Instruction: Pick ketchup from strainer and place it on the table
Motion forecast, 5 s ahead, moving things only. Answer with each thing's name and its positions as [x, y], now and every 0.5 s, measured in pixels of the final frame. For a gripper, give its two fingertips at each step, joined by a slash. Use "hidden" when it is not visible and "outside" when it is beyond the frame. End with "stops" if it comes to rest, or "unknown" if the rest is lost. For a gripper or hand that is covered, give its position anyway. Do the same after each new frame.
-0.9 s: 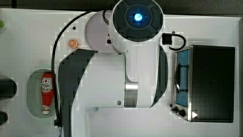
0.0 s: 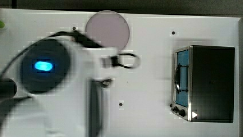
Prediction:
red ketchup bottle: hidden hidden hidden [48, 92] hidden hidden [40, 95] [33, 89] hidden hidden hidden
gripper: [103, 78]/[80, 64] [44, 91]/[22, 88] [31, 90]/[9, 91] [50, 86]/[32, 86] [55, 88]/[39, 87] [53, 87]/[42, 86] [48, 93]/[35, 91] [32, 86]/[17, 83] [58, 70]/[43, 66] [120, 55]/[108, 49] [154, 69]/[143, 62]

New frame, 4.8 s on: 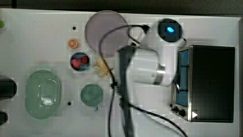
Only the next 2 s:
gripper: [148, 62]/[136, 55] [145, 75]/[136, 68] [132, 80]/[119, 73] [137, 77]/[122, 69] [149, 57]/[130, 42]

